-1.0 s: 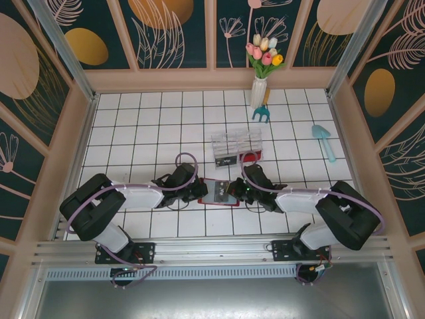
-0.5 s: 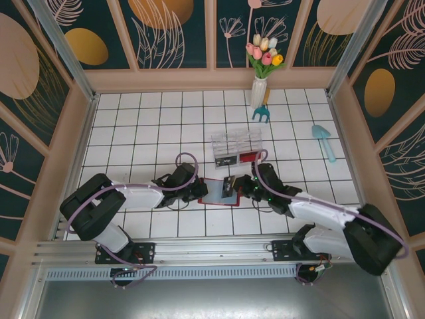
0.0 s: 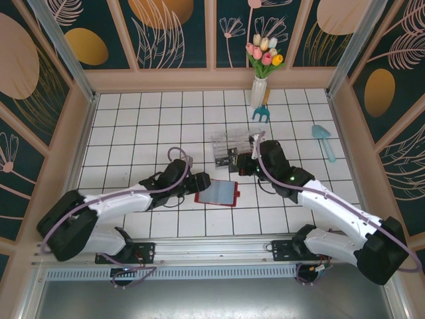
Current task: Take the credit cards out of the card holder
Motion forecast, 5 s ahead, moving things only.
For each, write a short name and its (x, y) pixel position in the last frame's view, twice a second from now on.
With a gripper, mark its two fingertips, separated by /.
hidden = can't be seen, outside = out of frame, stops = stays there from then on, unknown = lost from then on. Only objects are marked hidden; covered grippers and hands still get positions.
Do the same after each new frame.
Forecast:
black credit card: (233, 160) (224, 161) hidden hidden hidden hidden hidden hidden hidden hidden (226, 161)
robot's left gripper: (196, 183)/(208, 180) (172, 164)/(190, 158) (164, 168)/(183, 162) (164, 169)/(182, 163) (164, 170)/(182, 164) (163, 171)/(182, 165) (163, 171)/(182, 165) (163, 172)/(181, 166) (162, 172)/(181, 166) (161, 172)/(180, 166) (143, 159)/(166, 151)
robot's right gripper: (238, 158)/(238, 158) (231, 160)/(231, 160) (232, 166)/(232, 166) (226, 164)/(226, 164) (224, 162)/(224, 162) (225, 159)/(225, 159) (226, 161)/(226, 160) (226, 164)/(226, 159) (225, 156)/(226, 150) (228, 147)/(233, 139) (265, 142)/(291, 139)

